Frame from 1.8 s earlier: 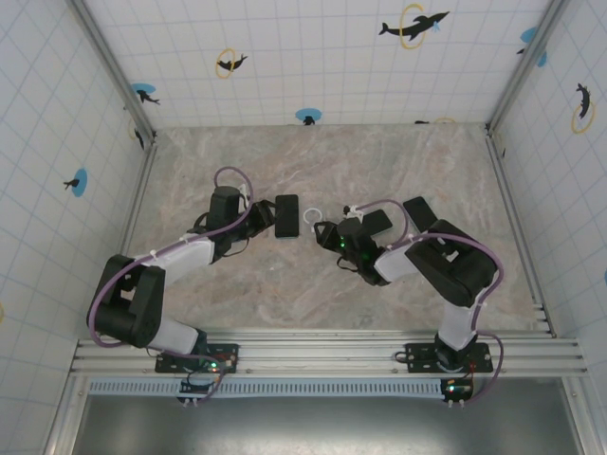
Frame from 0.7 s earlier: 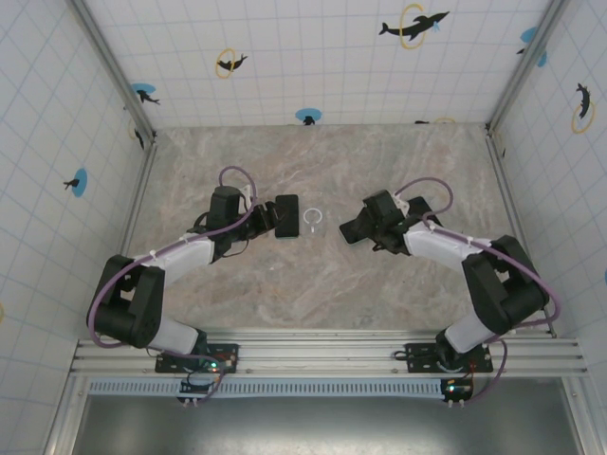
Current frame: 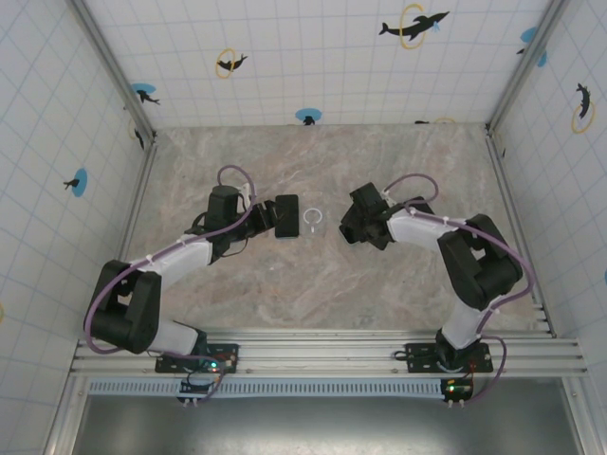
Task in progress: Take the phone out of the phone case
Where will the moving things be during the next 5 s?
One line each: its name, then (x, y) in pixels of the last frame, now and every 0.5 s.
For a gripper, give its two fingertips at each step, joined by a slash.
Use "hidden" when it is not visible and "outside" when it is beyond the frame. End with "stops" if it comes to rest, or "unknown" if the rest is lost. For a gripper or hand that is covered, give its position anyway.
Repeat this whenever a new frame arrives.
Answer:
black phone: (366, 226) (363, 223) (361, 221) (362, 221) (364, 227) (363, 231) (353, 221) (347, 214) (342, 207) (341, 191) (350, 182)
light blue phone case: (366, 227) (363, 224) (361, 222) (362, 222) (364, 228) (363, 232) (353, 221) (347, 215) (342, 208) (341, 191) (350, 182)
robot's left gripper: (271, 218)/(287, 210) (271, 220)/(288, 212) (271, 221)/(288, 214) (271, 221)/(287, 214) (271, 222)/(288, 215) (287, 214)/(303, 209) (322, 203)/(336, 201) (338, 204)/(341, 203) (339, 201)/(341, 200) (326, 171)/(328, 170) (338, 179)/(339, 177)
robot's right gripper: (350, 218)/(374, 236) (347, 214)/(371, 231) (348, 216)/(371, 231) (353, 218)/(371, 232) (352, 218)/(372, 231) (349, 226)/(371, 235) (337, 218)/(358, 217) (334, 219)/(354, 215) (334, 220)/(358, 214) (357, 222)/(374, 229) (358, 206)/(359, 213)

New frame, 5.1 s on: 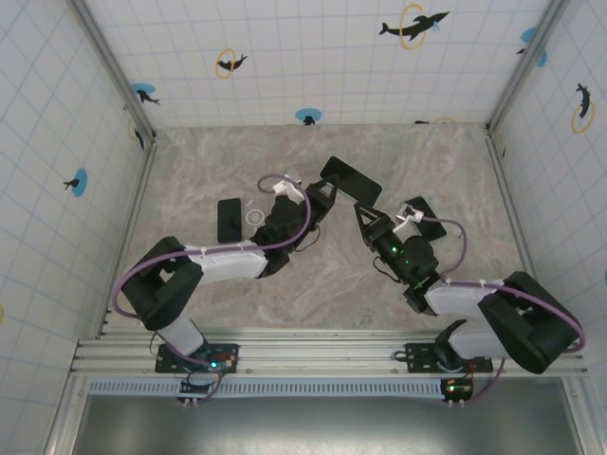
black phone: (351, 182) (353, 180) (350, 178) (350, 177) (363, 176) (353, 198) (343, 212) (336, 214) (332, 217) (327, 221) (336, 214)
light blue phone case: (351, 182) (353, 180) (350, 178) (350, 177) (363, 176) (353, 198) (344, 211) (337, 213) (332, 217) (327, 221) (336, 214)
robot's left gripper: (337, 178)/(338, 177) (338, 178)/(338, 177) (336, 178)/(336, 176) (337, 188)/(337, 181) (334, 184)/(344, 177) (332, 171)/(344, 181) (328, 187)/(332, 204) (335, 201)/(334, 214) (336, 211)/(334, 218) (336, 215)/(335, 217) (339, 214)/(339, 216)
robot's right gripper: (357, 204)/(358, 210) (353, 190)/(353, 193) (351, 187)/(350, 188) (351, 188)/(351, 189) (363, 186)/(364, 187) (357, 210)/(358, 209) (350, 222)/(352, 219) (341, 222)/(343, 219) (337, 226)/(337, 223) (336, 228)/(337, 225) (341, 228)/(346, 214)

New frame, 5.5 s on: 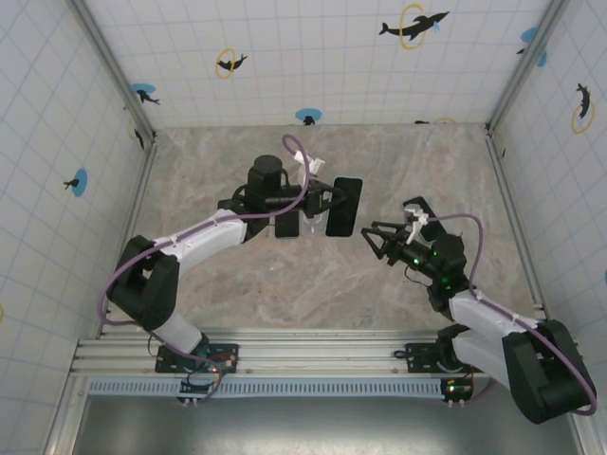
black phone: (344, 207) (356, 191) (357, 189) (359, 188) (359, 188) (358, 188) (358, 186) (356, 182) (356, 181) (349, 184) (344, 188)
light blue phone case: (344, 207) (356, 191) (357, 189) (359, 188) (359, 188) (358, 188) (358, 186) (356, 182) (356, 181) (349, 184) (344, 188)
robot's left gripper: (345, 196)/(346, 196) (352, 179)/(353, 179) (354, 176)/(355, 175) (354, 176)/(355, 175) (353, 178)/(353, 177) (352, 179)/(353, 178) (353, 176)/(353, 175) (350, 173)/(351, 171) (348, 170)/(348, 169) (348, 174)/(349, 174) (343, 184)/(343, 185)
robot's right gripper: (362, 229)/(372, 223) (368, 229)/(373, 229) (364, 223)/(365, 224) (356, 221)/(357, 223) (355, 221)/(356, 223) (358, 219)/(358, 219) (358, 217)/(358, 216) (355, 215)/(356, 214) (354, 213)/(355, 212) (360, 220)/(366, 215) (356, 230)/(362, 218)

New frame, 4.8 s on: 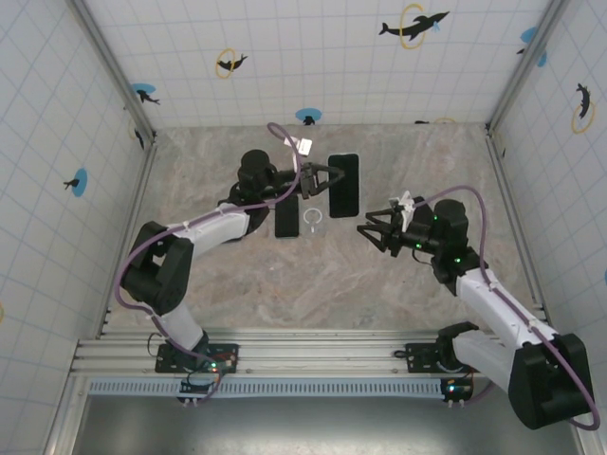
black phone: (344, 186) (343, 191) (341, 195) (340, 198) (338, 196) (337, 193) (338, 193) (340, 193) (342, 177) stops
light blue phone case: (344, 186) (343, 191) (342, 195) (341, 198) (338, 196) (337, 193) (338, 193) (340, 193) (342, 177) stops
robot's left gripper: (344, 174)/(344, 174) (343, 189)/(343, 191) (343, 189)/(343, 190) (343, 188)/(343, 190) (340, 185)/(340, 186) (339, 182)/(339, 183) (340, 183)/(340, 185) (341, 180)/(341, 181) (338, 163)/(338, 163) stops
robot's right gripper: (358, 227)/(365, 216) (349, 232)/(352, 223) (344, 233)/(344, 229) (342, 232)/(343, 229) (340, 225)/(341, 222) (342, 212)/(344, 210) (343, 216)/(346, 209) (346, 213)/(350, 206) (354, 198)/(356, 197) (358, 193)/(359, 194) (358, 192)/(358, 193)

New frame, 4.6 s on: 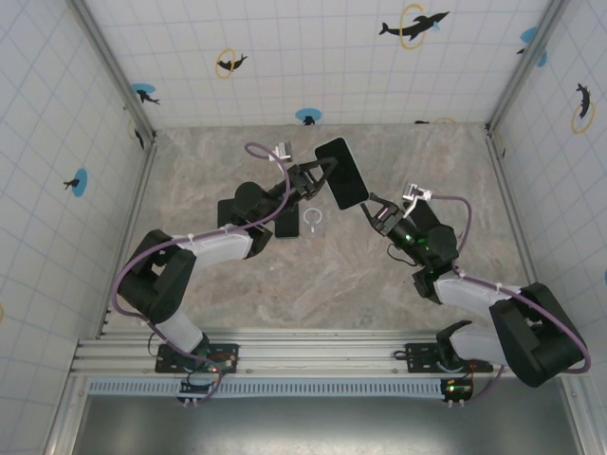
black phone: (341, 173) (342, 177) (343, 181) (354, 173) (356, 169) (355, 167) (354, 168) (352, 169) (353, 169) (357, 166) (360, 159)
light blue phone case: (341, 173) (342, 178) (343, 182) (354, 174) (356, 170) (356, 168) (355, 169) (353, 170) (353, 170) (357, 167) (360, 160)
robot's left gripper: (336, 162)/(336, 161) (337, 165)/(337, 164) (337, 176)/(340, 170) (328, 183)/(334, 174) (339, 197)/(343, 186) (352, 197)/(354, 185) (356, 198)/(358, 187) (355, 194)/(356, 185) (353, 190)/(354, 185) (358, 184)/(358, 183) (362, 180)/(362, 178)
robot's right gripper: (358, 193)/(359, 194) (358, 193)/(358, 193) (360, 195)/(359, 196) (368, 189)/(368, 189) (370, 180)/(370, 181) (366, 183)/(367, 184) (365, 183)/(365, 184) (362, 185)/(362, 185) (363, 186)/(363, 187) (367, 183)/(367, 184) (369, 178)/(370, 179)

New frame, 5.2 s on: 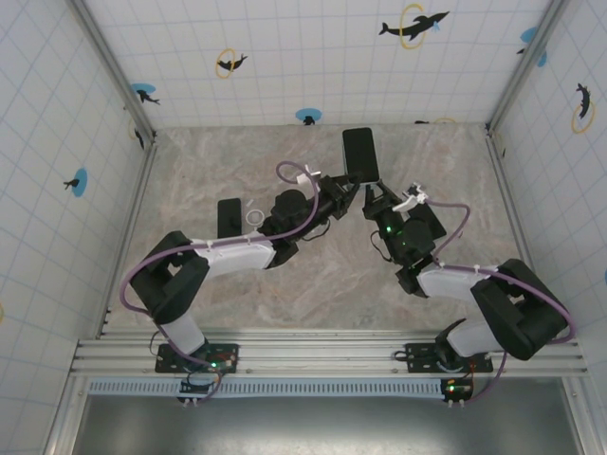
black phone: (360, 155) (368, 150) (353, 174) (351, 190) (350, 206) (349, 215) stops
light blue phone case: (360, 156) (358, 152) (387, 173) (384, 188) (380, 203) (377, 213) (374, 217) stops
robot's left gripper: (364, 177)/(364, 176) (369, 172)/(369, 171) (352, 194)/(352, 193) (350, 220)/(351, 219) (349, 227)/(350, 225) (349, 230)/(350, 227) (346, 235)/(351, 227) (342, 238)/(350, 230) (340, 236)/(351, 229) (336, 234)/(350, 227) (334, 219)/(351, 215)
robot's right gripper: (370, 176)/(371, 176) (364, 171)/(366, 171) (392, 189)/(394, 190) (394, 206)/(395, 207) (389, 215)/(390, 217) (385, 222)/(386, 223) (382, 225)/(384, 226) (380, 227)/(382, 229) (375, 227)/(382, 232) (375, 227)/(390, 235) (387, 217)/(411, 222)

